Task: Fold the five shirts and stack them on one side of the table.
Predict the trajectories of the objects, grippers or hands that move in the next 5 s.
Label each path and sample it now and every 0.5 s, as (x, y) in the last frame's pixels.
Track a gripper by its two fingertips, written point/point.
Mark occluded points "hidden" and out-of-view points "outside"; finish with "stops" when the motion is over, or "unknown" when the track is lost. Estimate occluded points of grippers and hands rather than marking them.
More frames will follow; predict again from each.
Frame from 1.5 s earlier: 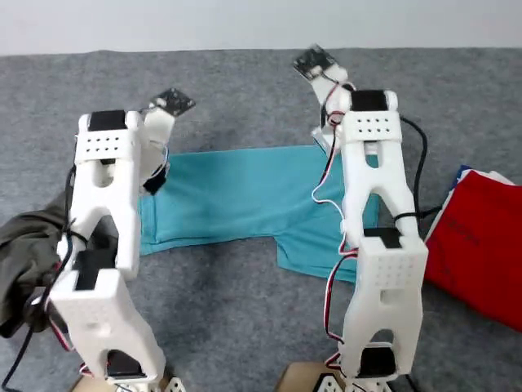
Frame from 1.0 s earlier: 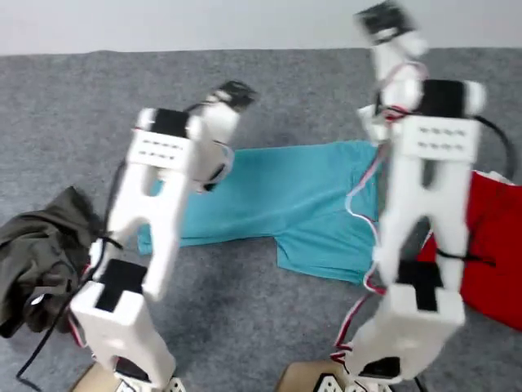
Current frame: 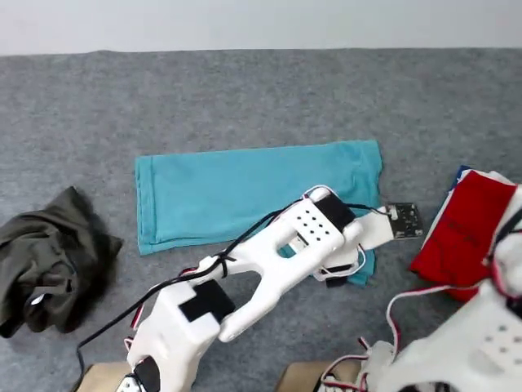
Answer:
teal shirt: (267, 203) (264, 201) (261, 198) (258, 195) (256, 194) (261, 198) (265, 202) stops
left gripper: (330, 285)/(321, 266) (328, 263)/(321, 250) (326, 242)/(321, 234) (319, 220)/(315, 215) (309, 208)/(304, 202) (315, 237)/(310, 227) (321, 266)/(316, 252) (326, 271)/(320, 257) (330, 261)/(323, 250) (331, 259)/(324, 249) (330, 271)/(323, 259)
right gripper: outside outside outside (506, 206)/(518, 208) (506, 206)/(518, 208) (506, 206)/(518, 208) (506, 206)/(518, 208) (502, 210)/(515, 213) (495, 217)/(510, 221) (491, 221)/(507, 225) (491, 222)/(507, 225)

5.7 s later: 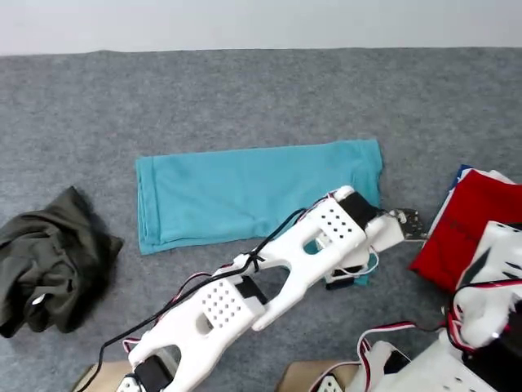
teal shirt: (267, 203) (267, 203) (261, 199) (257, 194) stops
left gripper: (328, 287)/(322, 274) (328, 278)/(324, 271) (325, 239)/(321, 234) (313, 213)/(308, 208) (296, 194)/(290, 188) (296, 185)/(287, 177) (295, 209)/(286, 197) (292, 218)/(283, 205) (305, 213)/(295, 202) (313, 206)/(303, 197) (270, 167)/(258, 160)

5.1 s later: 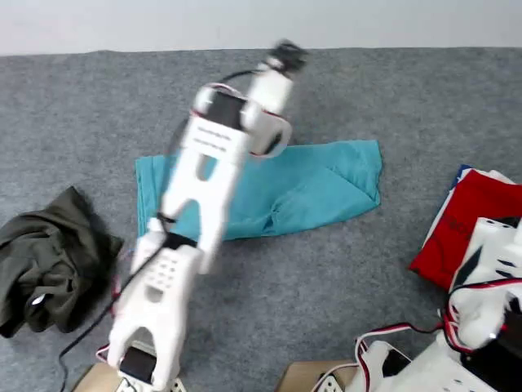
teal shirt: (254, 192) (254, 192) (254, 192) (254, 192) (245, 193) (231, 193) (238, 191) (260, 189) (270, 189) (280, 188) (282, 189)
left gripper: (262, 159)/(249, 153) (163, 183)/(141, 178) (148, 209)/(119, 204) (159, 215)/(133, 209) (146, 214)/(131, 210) (132, 206)/(126, 204) (170, 193)/(163, 191) (239, 187)/(232, 184) (275, 187)/(269, 183) (312, 187)/(306, 182) (305, 174)/(292, 167)
right gripper: (480, 219)/(497, 222) (475, 220)/(492, 224) (475, 220)/(493, 224) (475, 220)/(493, 224) (475, 220)/(493, 224) (475, 220)/(493, 224) (474, 221)/(491, 225) (465, 230)/(482, 234) (452, 248)/(469, 253) (439, 266)/(455, 271) (436, 269)/(453, 274)

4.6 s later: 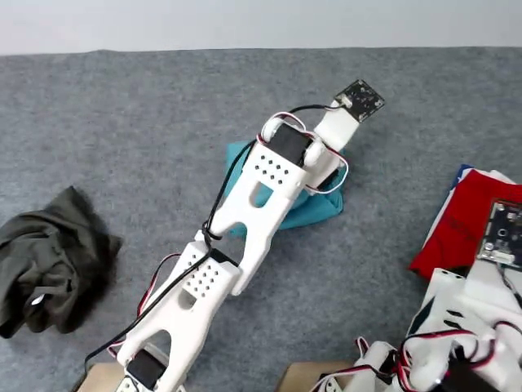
left gripper: (319, 187)/(313, 182) (297, 169)/(284, 163) (282, 175)/(270, 169) (322, 218)/(313, 210) (280, 177)/(269, 170) (160, 173)/(144, 170) (96, 197)/(82, 197) (51, 224)/(39, 228) stops
right gripper: (436, 269)/(453, 274) (436, 269)/(453, 274) (436, 269)/(453, 274) (436, 269)/(453, 274) (427, 253)/(444, 257) (388, 207)/(404, 208) (349, 178)/(363, 177) (312, 155)/(325, 153) (319, 152)/(333, 150) (327, 149)/(341, 147) (329, 159)/(336, 158)

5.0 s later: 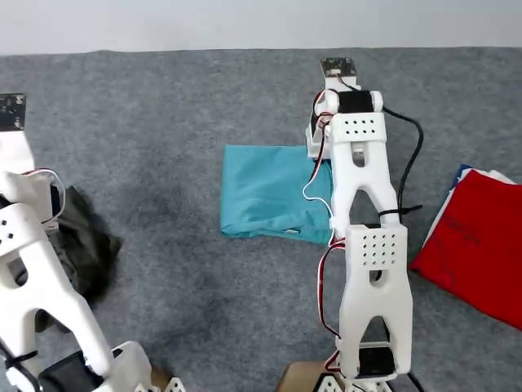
left gripper: (52, 224)/(41, 228) (52, 224)/(41, 228) (53, 225)/(42, 229) (43, 232)/(31, 236) (32, 239)/(21, 243) (22, 246)/(11, 251) (22, 246)/(11, 251) (24, 248)/(13, 253) stops
right gripper: (329, 159)/(336, 158) (329, 143)/(336, 142) (341, 154)/(349, 153) (312, 173)/(321, 172) (282, 193)/(293, 192) (253, 213)/(264, 212) (233, 231)/(245, 230) (231, 236)/(242, 235) (233, 218)/(243, 216) (237, 186)/(248, 182) (245, 178)/(255, 173)

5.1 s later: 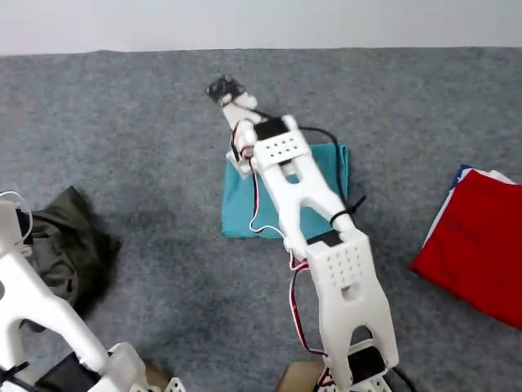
left gripper: (27, 249)/(16, 254) (27, 249)/(16, 254) (27, 249)/(16, 254) (27, 249)/(16, 254) (29, 249)/(16, 254) (33, 248)/(20, 253) (38, 246)/(24, 253) (43, 244)/(28, 251) stops
right gripper: (246, 177)/(257, 172) (286, 167)/(298, 163) (306, 162)/(319, 158) (324, 157)/(336, 154) (330, 156)/(342, 154) (336, 149)/(345, 147) (341, 142)/(349, 141) (336, 147)/(345, 145) (329, 155)/(338, 153) (316, 162)/(326, 159) (285, 178)/(296, 176)

